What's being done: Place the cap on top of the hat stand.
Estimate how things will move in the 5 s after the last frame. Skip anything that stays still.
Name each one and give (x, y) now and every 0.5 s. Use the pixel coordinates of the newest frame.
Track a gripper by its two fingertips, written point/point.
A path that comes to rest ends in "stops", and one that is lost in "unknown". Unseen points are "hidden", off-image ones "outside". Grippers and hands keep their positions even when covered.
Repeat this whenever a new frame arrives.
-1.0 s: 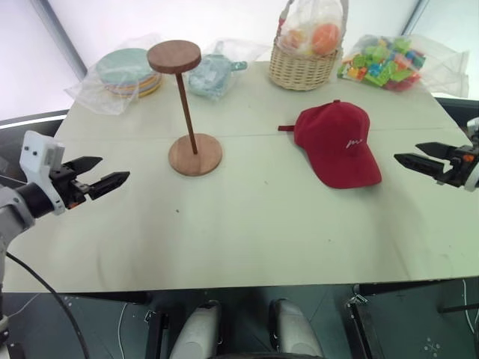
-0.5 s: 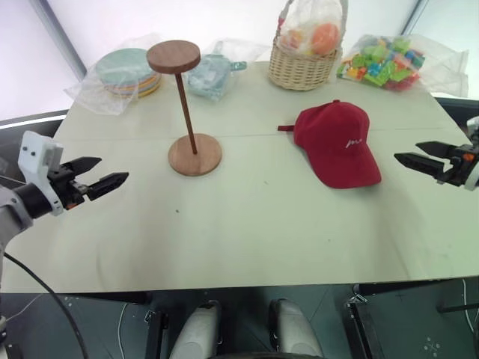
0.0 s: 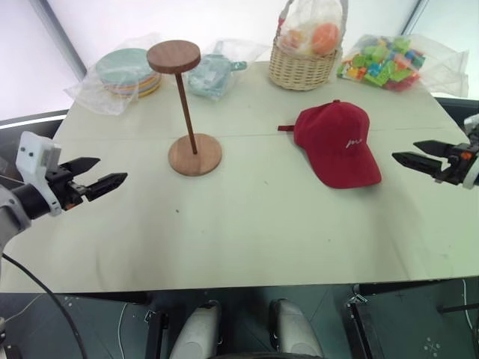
red baseball cap: (337, 144) (337, 144) (332, 142) (331, 142) (329, 142) (326, 141) (320, 139) (313, 132) (341, 44) hidden (178, 3)
left gripper: (100, 159)/(127, 174) (121, 131)/(141, 157) (164, 129)/(176, 164) (180, 134)/(190, 171) (191, 130)/(200, 167) (194, 128)/(206, 165) (190, 129)/(205, 164) (186, 128)/(203, 163) (147, 99)/(168, 137) (97, 53)/(126, 90) (76, 60)/(107, 90)
right gripper: (412, 144)/(391, 154) (411, 138)/(390, 150) (405, 145)/(385, 157) (394, 152)/(381, 171) (380, 160)/(377, 187) (361, 163)/(365, 191) (337, 158)/(343, 178) (332, 156)/(334, 159) (364, 71)/(365, 77) outside (224, 8)/(222, 19)

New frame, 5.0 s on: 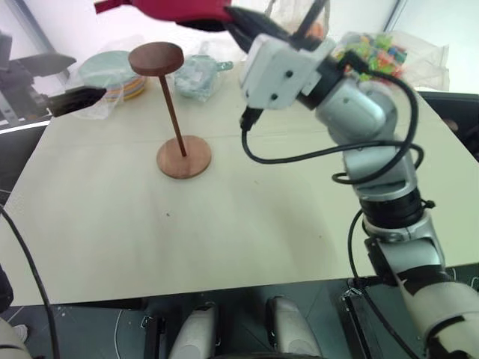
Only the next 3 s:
red baseball cap: (178, 3) (140, 52) (152, 59) (162, 85) (165, 93) (167, 95) (169, 97)
left gripper: (76, 60)/(107, 90) (76, 69)/(106, 98) (71, 65)/(102, 94) (76, 67)/(106, 95) (80, 68)/(110, 96) (80, 72)/(110, 98) (81, 76)/(111, 101)
right gripper: (224, 8)/(222, 19) (174, 79)/(179, 90) (178, 89)/(182, 99) (178, 98)/(184, 128) (199, 89)/(200, 138) (242, 86)/(230, 134) (284, 83)/(260, 130)

